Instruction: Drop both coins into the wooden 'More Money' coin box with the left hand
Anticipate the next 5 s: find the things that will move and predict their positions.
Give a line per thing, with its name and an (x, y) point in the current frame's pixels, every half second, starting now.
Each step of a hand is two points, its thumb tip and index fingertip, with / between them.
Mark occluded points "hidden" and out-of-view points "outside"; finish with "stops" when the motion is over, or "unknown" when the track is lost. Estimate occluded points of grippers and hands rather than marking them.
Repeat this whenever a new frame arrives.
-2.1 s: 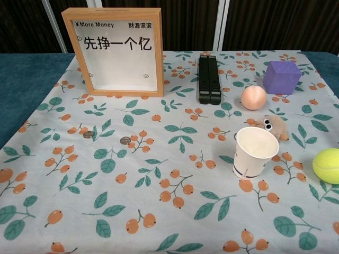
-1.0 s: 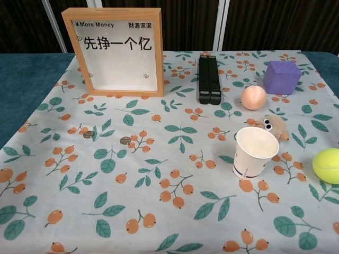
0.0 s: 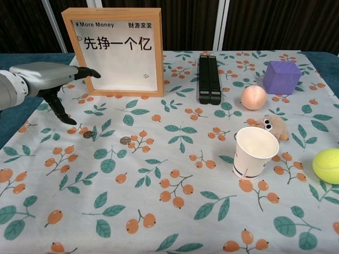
small silver coin: (88, 134) (88, 134) (88, 134) (88, 134) (88, 134) (88, 134) (88, 134) (90, 134) (93, 132) (93, 129) (91, 121)
left robot hand: (75, 124)/(100, 77) (82, 131)/(108, 86) (82, 134)/(109, 89) (85, 135)/(112, 91) (86, 137)/(113, 93) (87, 138)/(114, 98) (92, 137)/(112, 110) (95, 137)/(101, 127) (97, 134)/(96, 130) (96, 131)/(95, 129) (94, 123)/(94, 121)

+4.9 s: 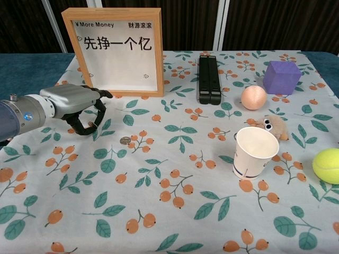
small silver coin: (93, 125) (80, 94) (26, 4) hidden hidden hidden hidden hidden hidden (114, 2) (115, 2)
left robot hand: (95, 128)/(95, 125) (83, 97)/(83, 94) (32, 10)/(33, 5) outside outside outside outside outside (114, 5)/(117, 0) (115, 7)/(117, 1) (117, 7)/(119, 2)

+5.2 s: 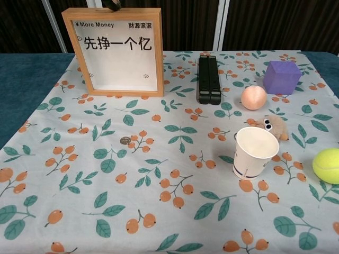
small silver coin: (116, 3) (116, 5) (116, 5) (115, 6) (116, 11) (130, 87) stops
left robot hand: (117, 7)/(119, 2) (116, 5)/(120, 1) (114, 3)/(119, 1) (113, 2)/(118, 1) (112, 2)/(117, 2) outside outside outside (115, 106)/(127, 92) (130, 124)/(145, 104) (128, 131)/(150, 103)

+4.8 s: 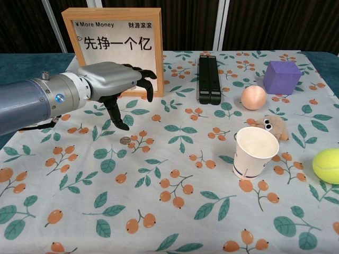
left robot hand: (128, 129)/(150, 101) (129, 135)/(150, 107) (126, 139)/(147, 112) (124, 141)/(146, 115) (123, 142)/(145, 116) (123, 142)/(145, 117) (124, 143)/(145, 118) (125, 143)/(143, 121) (127, 141)/(137, 128) (128, 140)/(132, 133) (128, 138)/(129, 134)

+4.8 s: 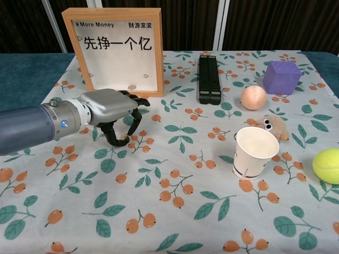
small silver coin: (125, 137) (126, 134) (127, 130) (131, 108) (58, 36) hidden hidden hidden (119, 2) stops
left robot hand: (128, 139)/(129, 134) (129, 136)/(129, 133) (129, 132)/(130, 129) (132, 111)/(134, 107) (59, 41)/(61, 35) outside outside (120, 1)/(122, 0) (121, 4)/(122, 0) stops

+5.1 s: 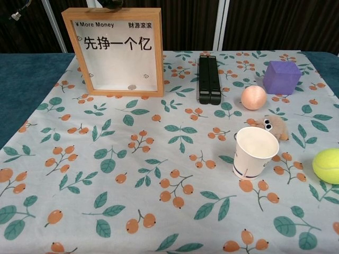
small silver coin: (118, 1) (117, 3) (119, 3) (119, 3) (119, 3) (120, 4) (120, 5) (120, 6) (116, 54) (112, 86) (111, 87)

